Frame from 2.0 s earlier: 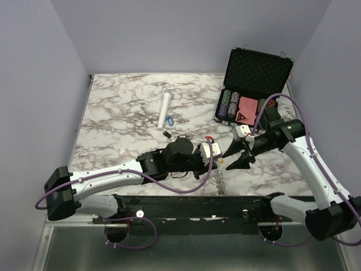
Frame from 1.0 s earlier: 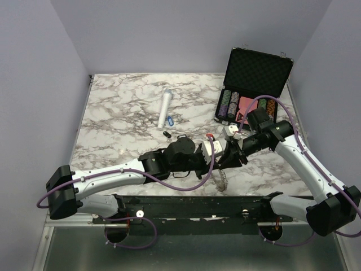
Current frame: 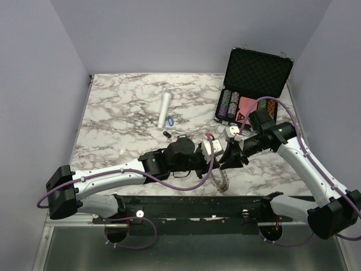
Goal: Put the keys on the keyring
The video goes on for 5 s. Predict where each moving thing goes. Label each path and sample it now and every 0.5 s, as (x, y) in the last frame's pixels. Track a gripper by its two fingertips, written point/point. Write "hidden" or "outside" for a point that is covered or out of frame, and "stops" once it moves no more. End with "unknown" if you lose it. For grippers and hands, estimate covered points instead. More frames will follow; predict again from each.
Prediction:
robot's left gripper: (220, 166)/(220, 166) (220, 166)/(220, 166) (220, 166)/(220, 166) (220, 166)/(220, 166) (220, 166)/(220, 166) (216, 167)/(217, 169) (204, 166)/(207, 177) (213, 164)/(216, 173) (217, 167)/(219, 172) stops

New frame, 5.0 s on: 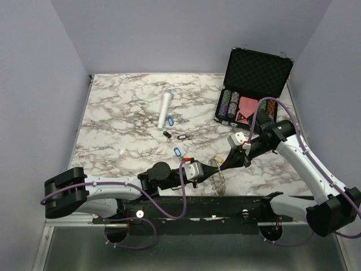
large metal keyring with small rings: (217, 177) (216, 176) (218, 177) (216, 175) (216, 175) (216, 176) (216, 176) (209, 177) (196, 179) (185, 183) (181, 179)
robot's left gripper: (219, 168)/(219, 169) (219, 168)/(219, 169) (220, 168)/(220, 168) (220, 168)/(220, 168) (219, 167)/(220, 168) (219, 167)/(219, 167) (219, 167)/(219, 167) (218, 169)/(218, 169) (198, 175)/(198, 175) (186, 177)/(186, 177) (181, 172)/(181, 172)
robot's right gripper: (220, 168)/(220, 168) (220, 168)/(220, 168) (220, 168)/(220, 168) (220, 168)/(220, 168) (220, 168)/(220, 168) (220, 168)/(220, 168) (220, 168)/(220, 168) (221, 171)/(219, 165) (220, 166)/(217, 154) stops

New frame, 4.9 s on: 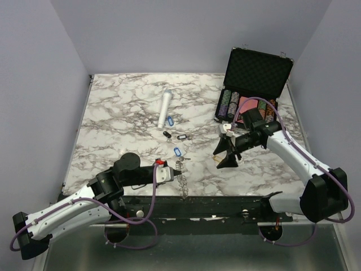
robot's right gripper: (217, 166)/(214, 154) (216, 159)/(215, 148) (214, 155)/(216, 149) stops

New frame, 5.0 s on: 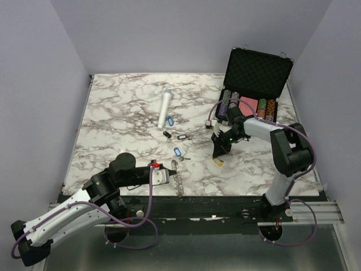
large metal keyring with small rings: (177, 178) (178, 177) (184, 169) (185, 164) (187, 160) stops
key with yellow tag: (218, 161) (215, 158) (207, 137) (201, 145) (195, 153) (195, 152) (194, 150) (193, 149) stops
robot's left gripper: (177, 173)/(177, 173) (177, 173)/(177, 173) (183, 163)/(183, 163) (184, 152)/(184, 152) (185, 156)/(185, 156) (185, 150)/(185, 150) stops
robot's right gripper: (213, 156)/(213, 156) (212, 156)/(212, 156) (210, 131)/(210, 131) (211, 127)/(211, 127) (200, 144)/(200, 144) (196, 142)/(196, 142) (196, 145)/(196, 145) (195, 146)/(195, 146) (193, 147)/(193, 147) stops

